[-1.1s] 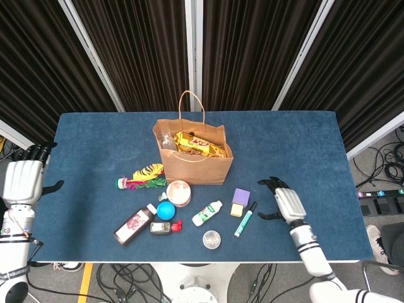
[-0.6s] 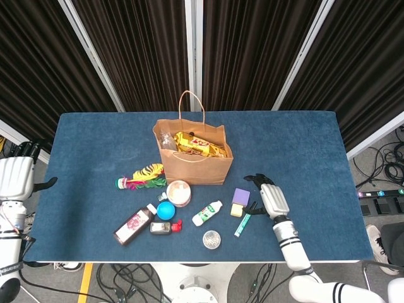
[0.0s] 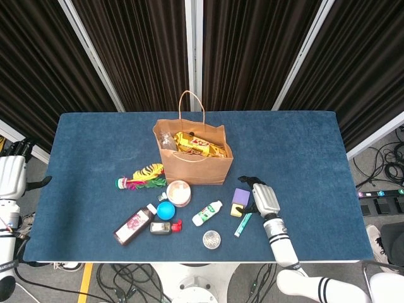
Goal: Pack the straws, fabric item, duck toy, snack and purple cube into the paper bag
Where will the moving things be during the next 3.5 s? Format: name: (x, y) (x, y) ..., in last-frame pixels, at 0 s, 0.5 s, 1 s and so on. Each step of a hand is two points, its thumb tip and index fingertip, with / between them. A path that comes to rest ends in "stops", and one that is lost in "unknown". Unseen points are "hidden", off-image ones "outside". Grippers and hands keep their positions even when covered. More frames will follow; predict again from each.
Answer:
purple cube: (241, 197) (241, 197) (241, 196) (241, 194) (258, 162) (226, 136) (202, 148) (199, 153)
left robot hand: (52, 177)/(37, 139) (52, 177)/(37, 139) (53, 177)/(38, 140) (55, 179)/(41, 141) (62, 181)/(54, 144) (59, 181)/(51, 144) (55, 182)/(43, 145) (63, 187)/(55, 150)
right robot hand: (236, 208)/(238, 179) (236, 205)/(238, 179) (235, 203)/(239, 180) (235, 200)/(239, 182) (252, 172)/(257, 149) (220, 147)/(223, 122) (195, 152)/(196, 110) (231, 151)/(243, 101)

